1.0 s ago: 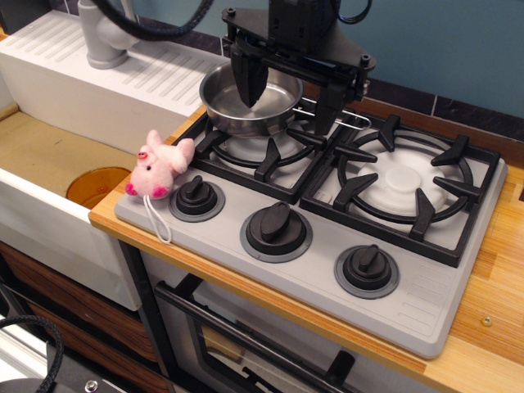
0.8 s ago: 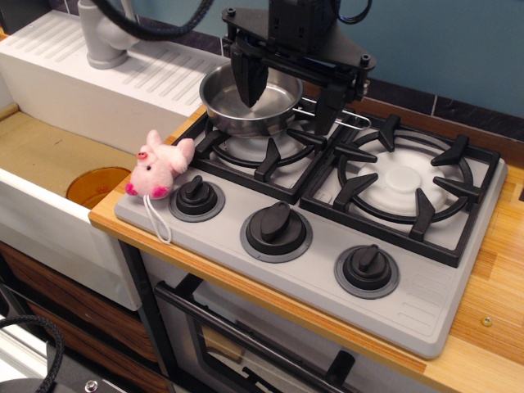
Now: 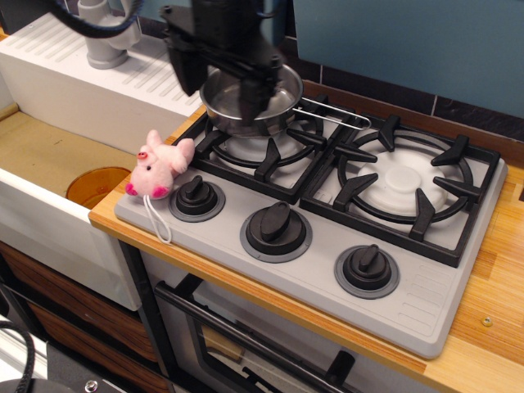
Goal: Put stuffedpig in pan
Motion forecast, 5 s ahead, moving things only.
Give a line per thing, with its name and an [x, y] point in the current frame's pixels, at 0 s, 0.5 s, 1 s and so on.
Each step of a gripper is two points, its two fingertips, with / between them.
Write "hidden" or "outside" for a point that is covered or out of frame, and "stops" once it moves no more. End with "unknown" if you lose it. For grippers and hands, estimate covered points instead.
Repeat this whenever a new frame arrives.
pink stuffed pig: [159, 166] [159, 166] [159, 166] [147, 171] [145, 164] [181, 85] [236, 48] [248, 73] [260, 97] stops
black robot gripper: [189, 95]/[247, 124] [156, 118]/[205, 149] [129, 150]/[174, 179] [128, 176]/[160, 196] [126, 171]/[154, 189] [163, 96]/[190, 113] [219, 61]/[246, 78] [234, 56]/[274, 80] [249, 51]/[301, 82] [250, 55]/[305, 87] [265, 66]/[323, 99]

